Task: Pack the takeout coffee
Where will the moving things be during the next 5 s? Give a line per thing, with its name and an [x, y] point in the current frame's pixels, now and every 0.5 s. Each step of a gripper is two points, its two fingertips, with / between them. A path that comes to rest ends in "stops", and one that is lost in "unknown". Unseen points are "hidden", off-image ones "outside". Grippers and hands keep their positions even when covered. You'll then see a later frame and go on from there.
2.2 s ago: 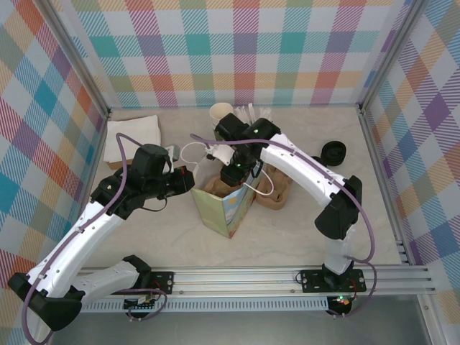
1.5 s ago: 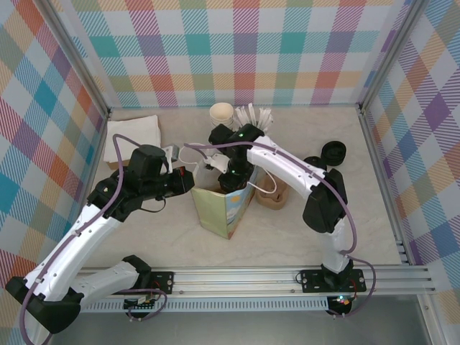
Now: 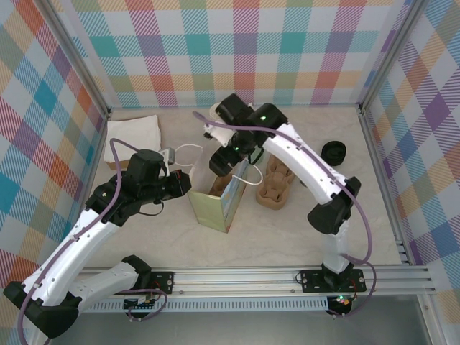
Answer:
paper bag with white handles: [219, 184] [219, 183] [218, 183] [220, 181] [226, 178] [237, 173] [229, 180] [223, 183] stops
brown pulp cup carrier: [221, 195] [221, 195] [221, 194] [222, 193] [227, 192] [234, 188] [229, 193] [225, 194] stops
robot's left gripper: [189, 181]/[190, 181] [183, 179]/[193, 177] [190, 144]/[207, 144] [205, 131]/[223, 137] [214, 134]/[218, 136] [211, 135]/[211, 135] [200, 144]/[200, 144] [184, 140]/[201, 139] [164, 143]/[189, 141] [161, 148]/[187, 146] [160, 148]/[187, 147]
robot's right gripper: [217, 169]/[232, 153] [241, 144]/[265, 129] [281, 159]/[308, 156] [293, 167]/[321, 168] [294, 170]/[322, 171] [298, 170]/[326, 173] [305, 176]/[333, 181] [302, 179]/[329, 182] [301, 175]/[326, 178] [301, 170]/[326, 172] [300, 169]/[325, 170]

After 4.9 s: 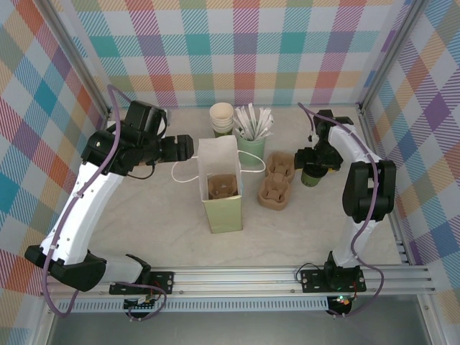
paper bag with white handles: [221, 183] [221, 183] [221, 183] [221, 183] [221, 183] [228, 181] [235, 179] stops
brown pulp cup carrier: [224, 195] [224, 195] [224, 195] [224, 195] [224, 195] [230, 196] [236, 194] [236, 195] [235, 196] hidden hidden
green coffee cup with black lid: [313, 172] [315, 171] [318, 171] [311, 177] [293, 173] [261, 168] [237, 165] [238, 168] [234, 171] [235, 176] [237, 181]
robot's left gripper: [160, 148]/[187, 147] [161, 148]/[187, 147] [167, 145]/[193, 144] [185, 129]/[208, 139] [205, 132]/[217, 140] [211, 137]/[213, 138] [209, 141]/[210, 142] stops
robot's right gripper: [300, 169]/[325, 170] [303, 170]/[324, 170] [307, 168]/[329, 168] [299, 178]/[322, 178] [284, 171]/[309, 170] [254, 166]/[278, 163] [224, 164]/[249, 159] [223, 167]/[248, 160] [222, 171]/[246, 163] [230, 176]/[254, 168] [232, 183]/[255, 173]

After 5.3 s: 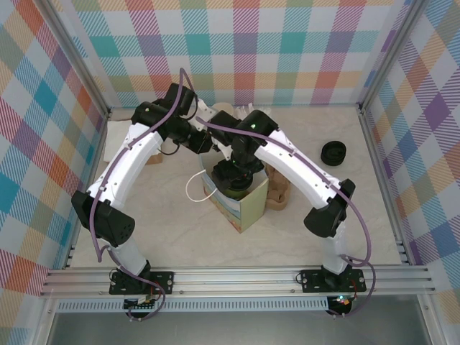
green coffee cup with black lid: [237, 183] [237, 187] [239, 191] [241, 194] [241, 196] [241, 197] [241, 198] hidden hidden hidden hidden
robot's left gripper: [208, 145]/[210, 146] [209, 145]/[210, 146] [209, 146]/[210, 146] [208, 146]/[210, 147] [204, 145]/[210, 149] [202, 146]/[210, 150] stops
robot's right gripper: [224, 185]/[245, 174] [223, 188]/[244, 176] [228, 195]/[248, 182] [236, 201]/[256, 189] [235, 204]/[255, 192] [235, 204]/[254, 193] [235, 206]/[253, 194] [235, 210]/[253, 198] [235, 212]/[253, 200] [235, 212]/[252, 201] [233, 211]/[254, 197]

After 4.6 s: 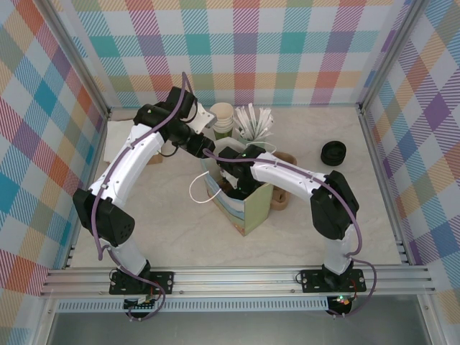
paper bag with white handles: [236, 183] [239, 184] [237, 186] [237, 186] [237, 186] [237, 186] [238, 185] [234, 184] [230, 183] [221, 180] [221, 180]
brown pulp cup carrier: [234, 197] [236, 198] hidden hidden hidden hidden [237, 198] [234, 197] [230, 196] [222, 193] [222, 193]
green coffee cup with black lid: hidden hidden [243, 201] [243, 201] [243, 201] [243, 202] [244, 203] [242, 202] [239, 201] [230, 198] [230, 198]
robot's left gripper: [199, 144]/[210, 151] [200, 145]/[211, 151] [202, 145]/[212, 152] [201, 146]/[212, 153] [201, 146]/[212, 153] [201, 146]/[212, 153] [201, 146]/[212, 153] [197, 149]/[208, 156] [186, 150]/[197, 156] [175, 145]/[191, 152] [162, 143]/[184, 147]
robot's right gripper: [235, 212]/[253, 201] [232, 210]/[254, 196] [229, 204]/[251, 191] [229, 204]/[251, 190] [229, 203]/[251, 190] [227, 199]/[250, 187] [223, 184]/[247, 171] [233, 149]/[257, 141] [264, 124]/[285, 123] [265, 130]/[281, 132] [264, 135]/[275, 138]

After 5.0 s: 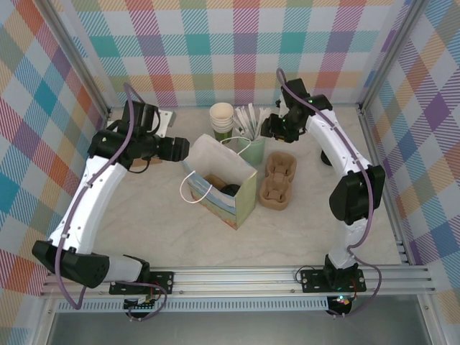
white wrapped straw: [261, 130] [262, 132] [264, 132] [268, 128] [275, 127] [266, 128] [238, 137] [224, 148] [211, 159] [203, 165] hidden
robot's left gripper: [162, 143]/[184, 147] [161, 143]/[183, 145] [159, 145]/[182, 147] [157, 146]/[180, 148] [144, 148]/[170, 146] [122, 160]/[150, 152] [112, 165]/[141, 155] [112, 169]/[140, 158] stops
robot's right gripper: [264, 135]/[275, 138] [267, 137]/[269, 138] [271, 135]/[271, 135] [275, 124]/[275, 124] [289, 122]/[289, 122] [286, 125]/[286, 125] [254, 132]/[254, 132] [222, 142]/[222, 142] [207, 159]/[207, 159] [206, 163]/[207, 163] [204, 160]/[211, 158]

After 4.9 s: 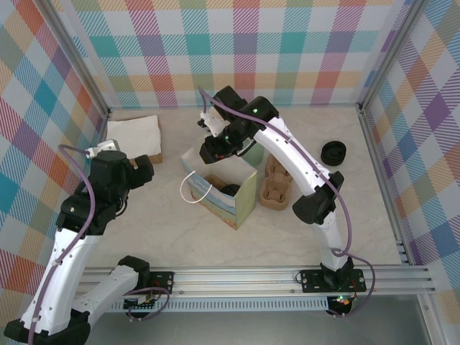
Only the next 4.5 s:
robot's left gripper: [111, 172]/[142, 160] [121, 170]/[151, 159] [128, 159]/[155, 147] [122, 146]/[146, 133] [134, 148]/[152, 143] [141, 150]/[157, 148] [146, 151]/[159, 150] [147, 153]/[157, 152] [151, 153]/[152, 153] [148, 145]/[148, 145]
robot's right gripper: [204, 162]/[210, 159] [215, 150]/[226, 144] [244, 161]/[263, 152] [261, 161]/[288, 153] [262, 165]/[288, 157] stops

